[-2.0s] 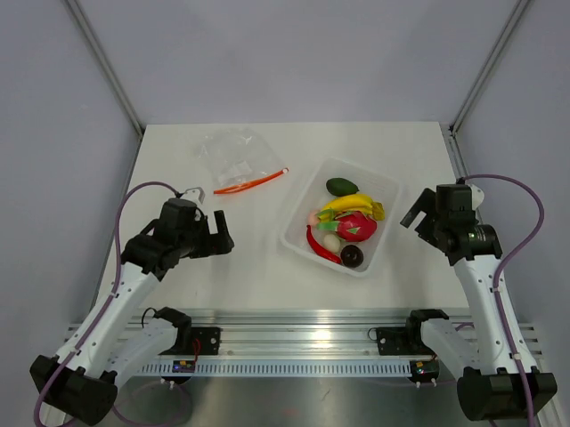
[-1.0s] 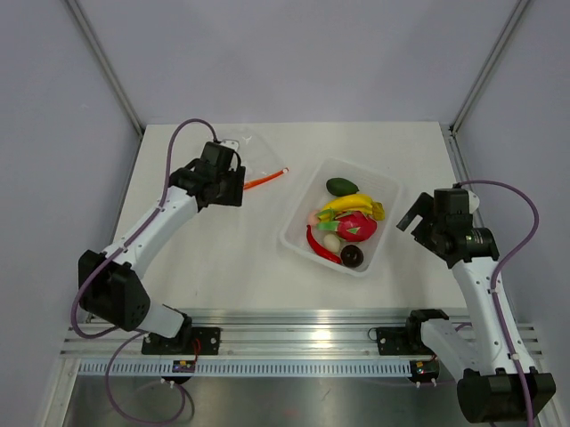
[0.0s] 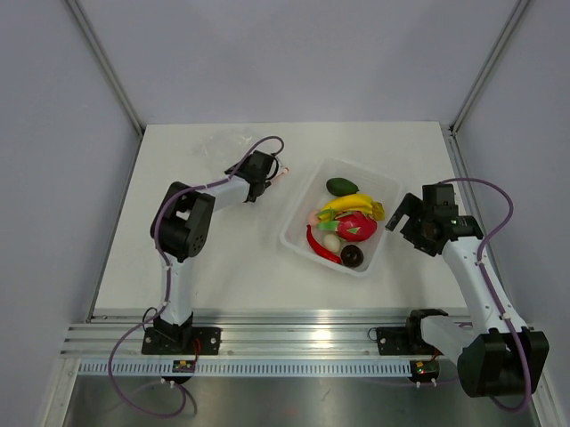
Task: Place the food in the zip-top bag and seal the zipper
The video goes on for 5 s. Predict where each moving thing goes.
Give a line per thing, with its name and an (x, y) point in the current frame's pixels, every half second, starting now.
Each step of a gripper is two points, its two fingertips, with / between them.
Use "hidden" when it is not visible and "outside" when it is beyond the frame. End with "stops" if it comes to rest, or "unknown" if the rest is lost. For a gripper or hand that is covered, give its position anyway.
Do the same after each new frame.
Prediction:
clear zip-top bag with orange zipper: (240, 160) (242, 158) (239, 156) (239, 183) (239, 211) (241, 216) (248, 215) (258, 220) (259, 219) (256, 215) (256, 215)
robot's left gripper: (229, 175)/(239, 189) (232, 167)/(240, 178) (233, 167)/(233, 167) (238, 194)/(238, 194) (246, 218)/(246, 218) (246, 220)/(246, 220) (228, 211)/(228, 211) (239, 226)/(239, 226) (249, 222)/(249, 222) stops
robot's right gripper: (388, 228)/(415, 245) (387, 228)/(414, 245) (386, 228)/(412, 245) (374, 200)/(400, 214) (284, 216)/(312, 218) (253, 218)/(277, 219) (279, 216)/(279, 216) (293, 225)/(299, 226) (299, 216)/(330, 216) (355, 182)/(387, 186) (371, 197)/(388, 195)

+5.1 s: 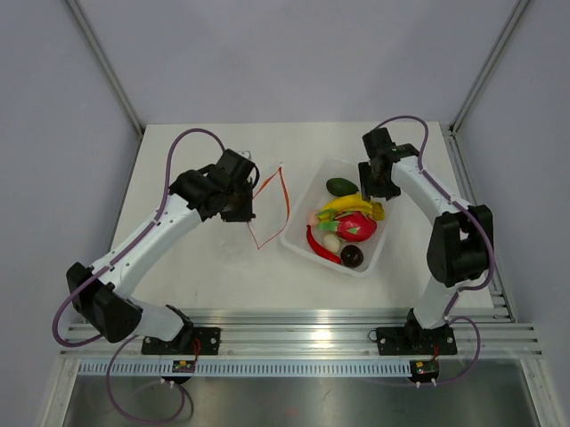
clear zip-top bag with orange zipper: (256, 215) (256, 215) (256, 215) (256, 213) (262, 211) (267, 218) (268, 225) (267, 228) (267, 223) stops
yellow banana bunch: (351, 206) (349, 207) (349, 203) (352, 190) (342, 156) (320, 141) (306, 167) (303, 176) (300, 185) (292, 198) (274, 214)
red dragon fruit with green leaves: (351, 227) (350, 226) (347, 226) (347, 225) (344, 220) (340, 215) (339, 216) (338, 216) (341, 215) (344, 213) hidden
robot's left gripper: (250, 218)/(250, 218) (250, 218)/(250, 218) (250, 218)/(250, 218) (252, 214)/(252, 214) (260, 207)/(260, 207) (262, 212)/(262, 212) (264, 211)/(264, 211) (266, 207)/(266, 207) (267, 207)/(267, 207) (265, 203)/(265, 203) (264, 203)/(264, 203)
robot's right gripper: (369, 200)/(387, 198) (373, 208)/(377, 208) (369, 215)/(380, 214) (378, 201)/(387, 201) (381, 172)/(391, 169) (359, 154)/(370, 151) (339, 174)/(349, 169) (338, 182)/(347, 177) (342, 185)/(351, 180) (331, 201)/(339, 196) (306, 207)/(312, 200)

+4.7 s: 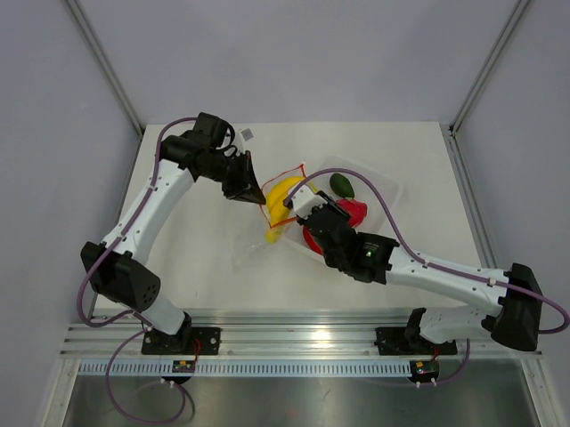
clear zip-top bag with orange zipper: (266, 218) (262, 223) (260, 225) (265, 224) (263, 222) (262, 217) (263, 211) (258, 204) (255, 205) stops
yellow banana bunch: (287, 204) (268, 220) (254, 234) (258, 234) (258, 232) (259, 220) (260, 212) (250, 215) (247, 215) stops
robot's left gripper: (265, 201)/(265, 201) (264, 202)/(264, 202) (266, 203)/(266, 203) (265, 202)/(265, 202) (263, 205)/(263, 205) (249, 189)/(249, 189) (250, 196)/(250, 196) (246, 186)/(246, 186) stops
robot's right gripper: (321, 203)/(328, 197) (299, 211)/(305, 203) (290, 210)/(313, 191) (305, 207)/(333, 203) (288, 220)/(288, 220) (279, 184)/(279, 184) (292, 188)/(319, 183) (329, 216)/(348, 199) (321, 223)/(334, 202) (316, 225)/(328, 204) (315, 231)/(327, 206)

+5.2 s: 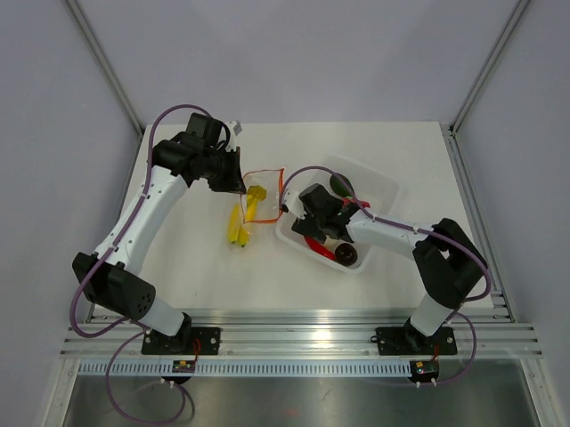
clear zip-top bag with orange zipper: (253, 207) (253, 207) (254, 207) (255, 208) (257, 210) (260, 212) (265, 211) (264, 213) (257, 221) (250, 216) (248, 210)
yellow banana bunch: (244, 217) (245, 217) (247, 217) (248, 218) (248, 220) (248, 225) (254, 227) (253, 230) (242, 234) (234, 226) (228, 222)
red dragon fruit with green leaves: (344, 213) hidden (327, 211) (311, 201) (284, 190) (271, 197) (272, 198) (270, 197) (262, 214) (258, 214) (257, 213)
white egg: (330, 240) (323, 237) (317, 237) (315, 236) (313, 235) hidden hidden (313, 236) stops
robot's left gripper: (245, 190)/(245, 190) (244, 192)/(244, 192) (246, 192)/(246, 192) (249, 192)/(249, 192) (249, 192)/(249, 192) (254, 193)/(254, 193) (258, 192)/(258, 192) (258, 191)/(258, 191) (258, 192)/(258, 192) (252, 187)/(252, 187) (245, 182)/(245, 182)
robot's right gripper: (318, 229)/(329, 206) (319, 210)/(319, 210) (325, 193)/(325, 193) (325, 173)/(325, 173) (291, 142)/(291, 142) (276, 180)/(276, 180) (272, 183)/(272, 183) (271, 189)/(289, 187) (281, 200)/(300, 199) (282, 207)/(302, 208) (285, 203)/(299, 205)

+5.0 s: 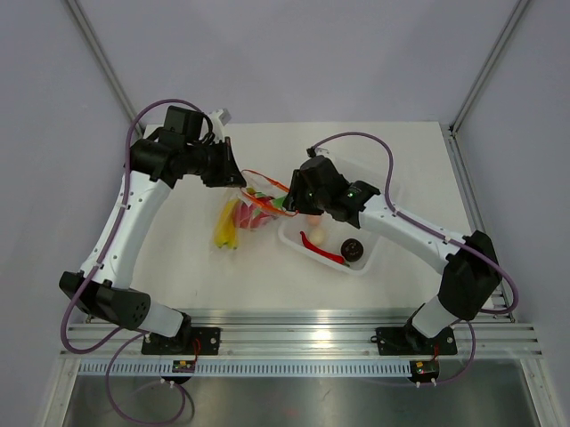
clear zip-top bag with orange zipper: (248, 209) (246, 206) (242, 206) (240, 202) (242, 190) (245, 201) (249, 196) (248, 210) stops
yellow banana bunch: (228, 222) (223, 218) (220, 216) (220, 215) (236, 217) (232, 220) (240, 217) (228, 222) (220, 224) stops
red dragon fruit with green leaves: (257, 213) (254, 211) (249, 212) (247, 206) (248, 187) (253, 207) (256, 197) (253, 213) (246, 220) stops
robot's left gripper: (245, 182)/(245, 182) (242, 181)/(242, 181) (240, 180)/(240, 180) (235, 180)/(235, 180) (226, 169)/(226, 169) (229, 169)/(229, 169) (236, 191)/(236, 191) (237, 186)/(237, 186) (238, 189)/(238, 189) stops
robot's right gripper: (285, 204)/(298, 206) (291, 212)/(294, 213) (283, 215)/(289, 217) (283, 213)/(283, 213) (259, 169)/(259, 169) (267, 182)/(267, 182) (274, 192)/(274, 192) (276, 195)/(280, 195) (297, 182)/(323, 180) (317, 222)/(343, 220) (305, 218)/(328, 215)

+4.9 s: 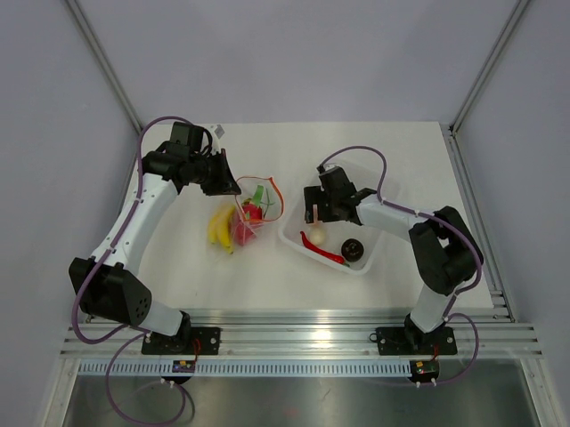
pinkish-brown egg: (313, 217) (313, 217) (314, 216) hidden hidden (270, 220) (268, 223) stops
white egg: (317, 236) (317, 236) (317, 236) (317, 236) (317, 236) (317, 236) (317, 236) (318, 234) (322, 222) hidden hidden
robot's right gripper: (307, 218)/(330, 216) (304, 216)/(324, 214) (308, 218)/(321, 217) (317, 196)/(332, 195) (262, 197)/(276, 193) (268, 203)/(291, 197) (308, 218)/(329, 215) (309, 239)/(327, 237) (314, 226)/(330, 224) (266, 201)/(282, 197) (247, 208)/(272, 201)

